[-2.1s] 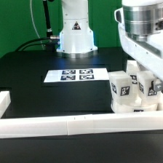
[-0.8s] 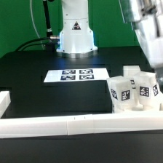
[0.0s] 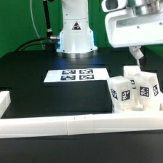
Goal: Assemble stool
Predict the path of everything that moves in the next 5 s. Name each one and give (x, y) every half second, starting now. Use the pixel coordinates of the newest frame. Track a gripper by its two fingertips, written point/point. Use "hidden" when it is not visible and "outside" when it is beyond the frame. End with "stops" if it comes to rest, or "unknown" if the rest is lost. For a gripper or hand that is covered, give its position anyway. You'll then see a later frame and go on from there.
white tagged stool leg: (147, 91) (147, 91) (149, 91) (150, 91) (151, 91) (151, 90) (152, 90) (153, 91) (154, 91) (155, 92) (155, 92)
gripper: (147, 67)/outside (143, 68)/outside (147, 79)/outside (148, 83)/outside (141, 89)/outside (142, 91)/(162, 85) (145, 89)/(161, 87) (145, 88)/(161, 89) (147, 87)/(160, 90) (155, 86)/(157, 91) (158, 86)/(157, 92)

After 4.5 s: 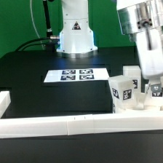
white tagged stool leg: (155, 92) (155, 92) (155, 92) (155, 92) (155, 92) (155, 92) (155, 92) (154, 92) (151, 94) (145, 95) (135, 95)
white tagged stool leg: (123, 94) (123, 94) (123, 94) (123, 95) (123, 95) (123, 95) (123, 95) (121, 94) (118, 90) (119, 87) (123, 84)
white tagged stool leg: (132, 84) (131, 84) (131, 84) (130, 84) (130, 84) (130, 84) (130, 84) (131, 84) (137, 84) (146, 85) (153, 88)
gripper: (155, 86)/(157, 91) (158, 86)/(157, 92) (160, 69)/outside (148, 71)/outside (140, 76)/outside (147, 80)/outside (150, 80)/(162, 73) (153, 87)/(156, 80) (151, 85)/(158, 81) (138, 83)/(154, 82) (131, 83)/(149, 84)

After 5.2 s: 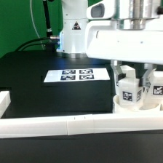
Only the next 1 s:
white tagged stool leg: (131, 95) (123, 95) (122, 94)
white tagged stool leg: (126, 83) (131, 84) (131, 84)
gripper: (126, 83)/(143, 85) (117, 83)/(128, 86) (115, 79)/(131, 85)

